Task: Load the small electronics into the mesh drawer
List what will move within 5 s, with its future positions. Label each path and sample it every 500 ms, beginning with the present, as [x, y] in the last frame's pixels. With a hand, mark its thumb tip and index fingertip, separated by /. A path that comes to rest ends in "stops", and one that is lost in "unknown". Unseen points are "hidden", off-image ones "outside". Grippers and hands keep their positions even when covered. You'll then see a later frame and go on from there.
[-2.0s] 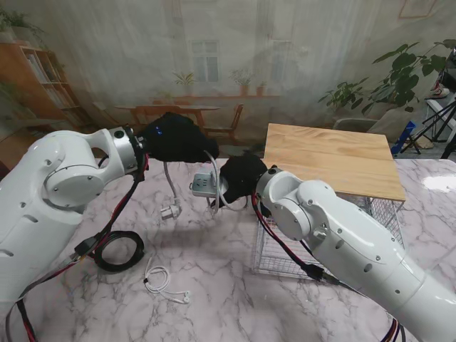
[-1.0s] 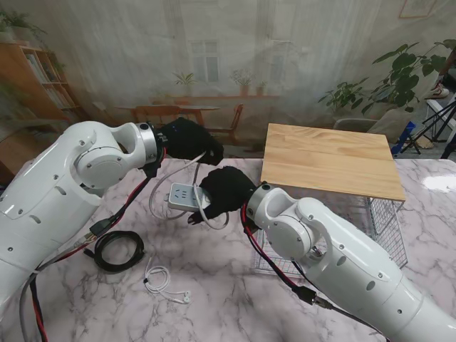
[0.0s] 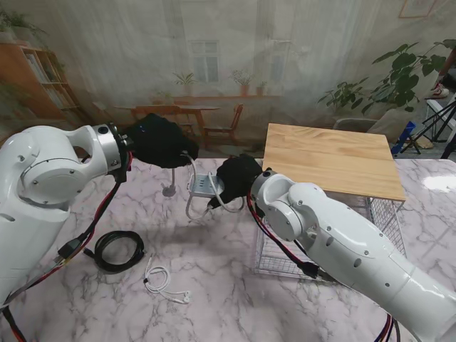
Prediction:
white power strip with cord: [207, 187] [193, 200] [195, 196] [214, 178] [231, 151] [243, 130] [239, 129] [236, 128] [230, 125] [235, 123] [239, 128]
left hand: [192, 160]/[197, 153] [199, 152]/[207, 144] [193, 153]/[201, 145] [166, 159]/[171, 152] [160, 183]/[166, 175] [160, 199]/[166, 189] [177, 194]/[185, 175] [195, 190]/[204, 161] [231, 186]/[239, 154] [224, 177]/[227, 171] [213, 194]/[217, 187]
right hand: [209, 207]/[213, 183] [197, 220]/[201, 196] [197, 217]/[201, 191] [213, 197]/[221, 174] [225, 169]/[239, 149] [234, 148]/[252, 130] [229, 147]/[248, 129] [224, 145]/[244, 128] [219, 145]/[239, 125] [223, 143]/[244, 123] [230, 145]/[248, 127]

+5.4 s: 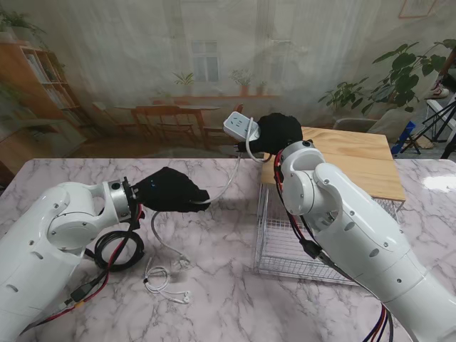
white power strip with cord: [242, 132] [230, 156] [214, 177] [200, 189] [194, 187] [194, 178] [201, 162] [216, 150] [231, 138] [237, 135] [233, 146]
left hand: [205, 207]/[209, 199] [201, 189]/[206, 182] [199, 166]/[206, 160] [204, 159]/[210, 153] [208, 167]/[216, 161] [208, 175]/[217, 169] [207, 184]/[215, 178] [203, 188]/[211, 184] [201, 192]/[208, 188] [202, 201]/[208, 196] [198, 201]/[205, 195]
right hand: [235, 148]/[251, 130] [227, 173]/[239, 152] [212, 195]/[222, 173] [196, 209]/[207, 186] [188, 208]/[201, 185] [185, 198]/[202, 176] [189, 182]/[208, 164] [204, 169]/[223, 151] [217, 156]/[238, 140] [221, 152]/[244, 136] [221, 162]/[240, 145]

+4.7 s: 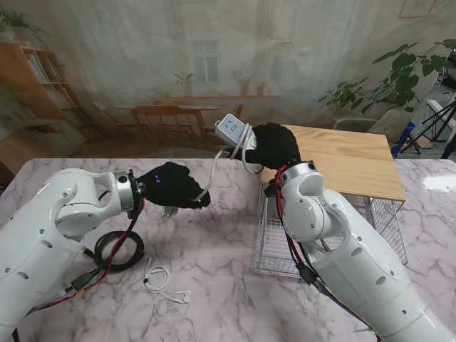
white power strip with cord: [237, 136] [230, 152] [217, 176] [202, 188] [195, 191] [198, 180] [206, 162] [214, 156] [216, 151] [217, 148] [222, 144]
left hand: [202, 205]/[209, 201] [195, 199]/[203, 190] [195, 180]/[203, 172] [204, 160]/[211, 153] [209, 164]/[216, 157] [212, 167]/[219, 160] [209, 170]/[217, 163] [210, 180]/[221, 160] [215, 189]/[226, 143] [213, 182]/[225, 126] [200, 172]/[217, 123]
right hand: [222, 153]/[244, 137] [221, 168]/[237, 151] [211, 192]/[224, 174] [197, 207]/[210, 186] [189, 212]/[204, 190] [189, 200]/[206, 180] [195, 182]/[213, 163] [202, 175]/[221, 158] [202, 172]/[223, 154] [205, 169]/[224, 151] [209, 165]/[229, 147]

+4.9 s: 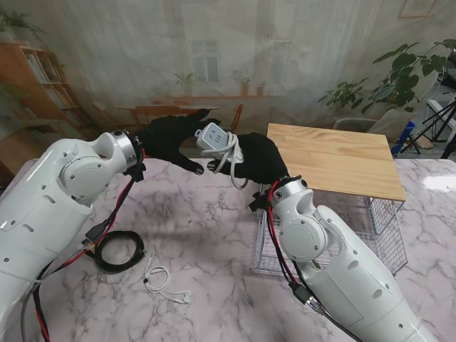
white power strip with cord: [221, 145] [227, 140] [253, 159] [278, 178] [295, 205] [305, 218] [304, 222] [304, 225] [307, 228] [312, 229] [314, 229]
left hand: [202, 172]/[219, 122] [191, 172]/[204, 130] [188, 185]/[199, 149] [185, 197]/[193, 167] [182, 205]/[190, 177] stops
right hand: [208, 166]/[228, 148] [213, 161]/[234, 143] [239, 179]/[261, 160] [264, 197]/[286, 177] [282, 224]/[304, 204] [295, 237]/[313, 216] [296, 240]/[310, 219] [300, 242]/[310, 221] [308, 241]/[313, 218] [312, 243]/[316, 216] [315, 243]/[314, 212]

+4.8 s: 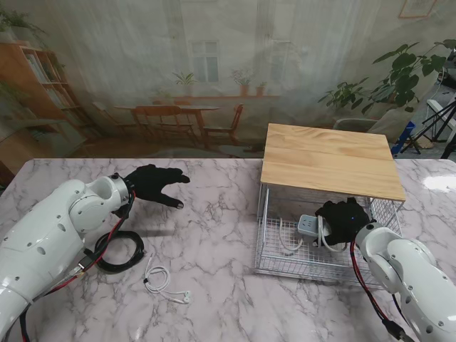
white power strip with cord: [314, 229] [315, 229] [315, 229] [316, 230] [321, 234] [323, 238] [324, 240] [326, 246] [317, 243] [308, 239] [308, 239]
left hand: [183, 207]/[190, 180] [183, 207]/[190, 180] [182, 206]/[189, 180] [181, 205]/[189, 180] [181, 204]/[188, 179] [181, 204]/[187, 179] [180, 203]/[187, 179] [182, 205]/[188, 181] [181, 205]/[187, 181] [179, 207]/[186, 182] [164, 214]/[171, 187]
right hand: [313, 244]/[316, 213] [316, 242]/[311, 210] [313, 239]/[310, 210] [311, 236]/[310, 211] [312, 234]/[312, 211] [311, 232]/[314, 210] [312, 236]/[313, 211] [318, 251]/[312, 218] [307, 236]/[311, 209] [300, 231]/[311, 209] [299, 232]/[308, 209]

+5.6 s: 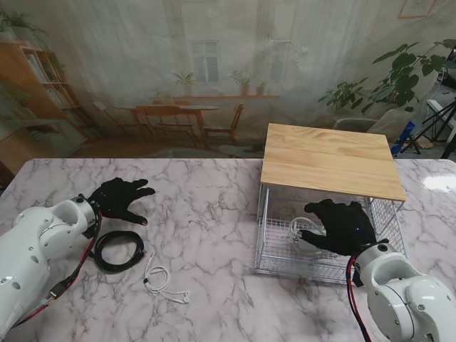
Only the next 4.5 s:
coiled black cable: [118, 252] [118, 252] [118, 252] [118, 252] [118, 251] [118, 249] [119, 244] [126, 232] [138, 215] [155, 190]
left hand: [147, 222]/[155, 192] [130, 236]/[141, 206] [128, 242]/[143, 220] [131, 240]/[144, 227] [132, 237]/[141, 228] [132, 234]/[138, 228] [128, 228]/[134, 221] [128, 216]/[134, 209] [134, 200]/[140, 193] [148, 175]/[154, 168]
right hand: [298, 234]/[305, 209] [300, 235]/[307, 209] [300, 236]/[307, 211] [300, 235]/[307, 210] [300, 235]/[307, 210] [300, 234]/[307, 209] [299, 232]/[306, 207] [300, 230]/[307, 204] [300, 227]/[308, 200] [295, 224]/[303, 193]

